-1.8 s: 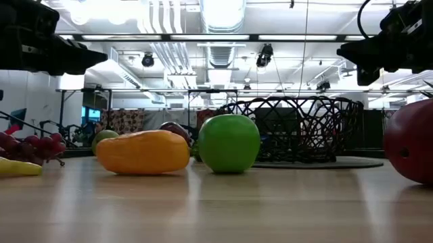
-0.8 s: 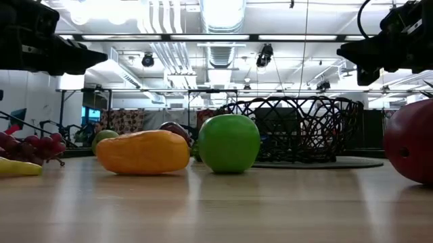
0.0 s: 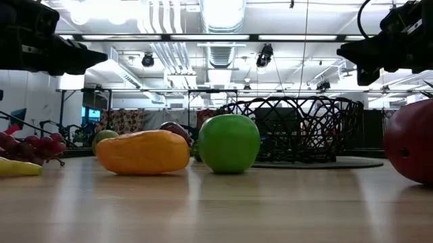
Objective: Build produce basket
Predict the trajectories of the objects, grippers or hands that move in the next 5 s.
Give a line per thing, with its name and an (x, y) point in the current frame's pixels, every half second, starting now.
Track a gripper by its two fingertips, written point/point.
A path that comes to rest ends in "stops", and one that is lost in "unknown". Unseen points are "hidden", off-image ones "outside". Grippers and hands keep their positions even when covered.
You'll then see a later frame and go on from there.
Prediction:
robot's left gripper: (105, 64)/(105, 64) (105, 64)/(105, 64) (106, 65)/(106, 65) (105, 34)/(105, 34) (100, 7)/(100, 7) outside outside stops
robot's right gripper: (339, 62)/(338, 64) (339, 62)/(338, 64) (339, 62)/(338, 64) (339, 62)/(338, 64) (331, 47)/(331, 50) (316, 29)/(315, 31) (293, 0)/(292, 2) outside (229, 36)/(229, 38) (219, 59)/(219, 61) (214, 46)/(212, 56)

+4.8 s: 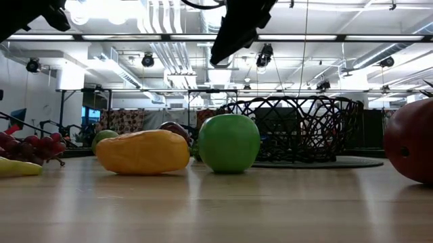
green apple: (229, 144) (229, 144) (229, 144) (229, 144) (230, 144) (227, 143) (223, 142) (208, 143) stops
robot's right gripper: (214, 52)/(213, 59) (216, 48)/(215, 58) (218, 102)/(217, 105) (222, 108)/(221, 110) (222, 111)/(221, 112) (223, 119)/(223, 119) (223, 120)/(223, 120) (220, 116)/(220, 116) (219, 115)/(219, 115) (216, 99)/(216, 99) (185, 77)/(191, 77)

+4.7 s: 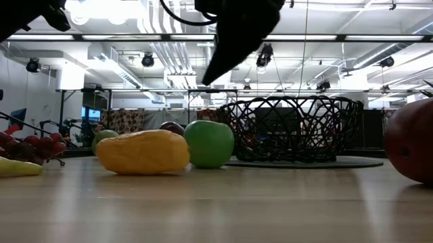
green apple: (208, 144) (209, 144) (210, 144) (211, 144) (216, 143) (212, 126) (206, 106) (239, 56) (274, 84) (271, 110) (267, 135)
robot's right gripper: (204, 80)/(204, 81) (183, 88)/(188, 88) (202, 103)/(205, 104) (204, 120)/(207, 119) (210, 122)/(211, 121) (209, 114)/(209, 114) (202, 71)/(202, 71) (237, 36)/(237, 36) (266, 71)/(266, 71) (263, 117)/(263, 117) (261, 120)/(262, 121)

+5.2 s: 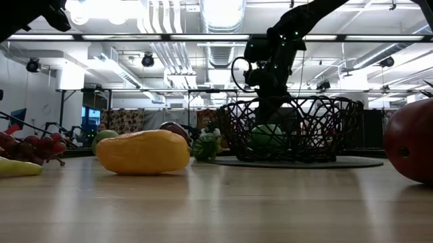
robot's left gripper: outside outside outside outside outside outside (201, 18)/(201, 18) (192, 38)/(192, 38) (192, 38)/(192, 38) (191, 41)/(191, 41) (189, 49)/(190, 47)
robot's right gripper: (259, 120)/(262, 121) (253, 92)/(257, 95) (245, 38)/(246, 41) (290, 16)/(289, 17) (296, 41)/(296, 41) (313, 31)/(313, 31) (318, 16)/(317, 16) (324, 7)/(323, 8) (323, 9)/(321, 11) (322, 9)/(319, 16) (322, 1)/(316, 13)

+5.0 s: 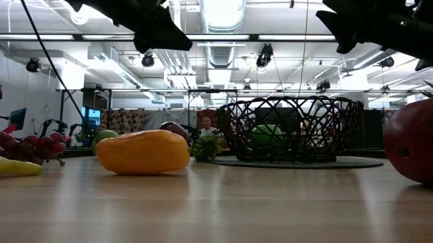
robot's left gripper: (189, 49)/(190, 47) (162, 102)/(172, 100) (158, 123)/(170, 123) (155, 124)/(167, 124) (152, 123)/(171, 125) (150, 128)/(171, 130) (150, 132)/(171, 135) (148, 138)/(168, 142) (148, 145)/(166, 150) (157, 120)/(172, 124) (203, 26)/(205, 11)
robot's right gripper: (322, 1)/(316, 13) (305, 8)/(300, 22) (302, 11)/(297, 26) (302, 11)/(296, 26) (302, 11)/(296, 27) (302, 11)/(297, 27) (302, 11)/(297, 26) (302, 11)/(297, 26) (302, 11)/(297, 26) (302, 12)/(297, 26) (299, 7)/(290, 18)

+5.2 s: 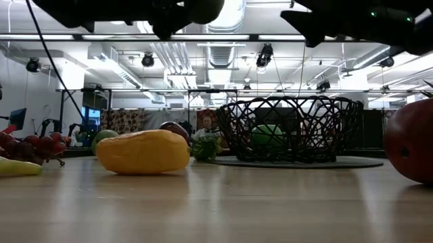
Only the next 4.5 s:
dark brown kiwi: (204, 5) (216, 6) (223, 5) (222, 3) (224, 13) (240, 43) (274, 86) (301, 119) (300, 124) (294, 142)
robot's left gripper: (205, 11)/outside (218, 10)/outside (225, 7)/outside (224, 5)/outside (223, 9)/outside (217, 32)/(222, 18) (209, 29)/(215, 16) (208, 39)/(214, 26) (195, 41)/(206, 30) (198, 64)/(211, 45)
robot's right gripper: outside/(280, 12) outside outside outside outside (236, 45)/(241, 54) (288, 103)/(301, 105) (286, 114)/(301, 114) (286, 118)/(303, 117) (284, 111)/(303, 111)

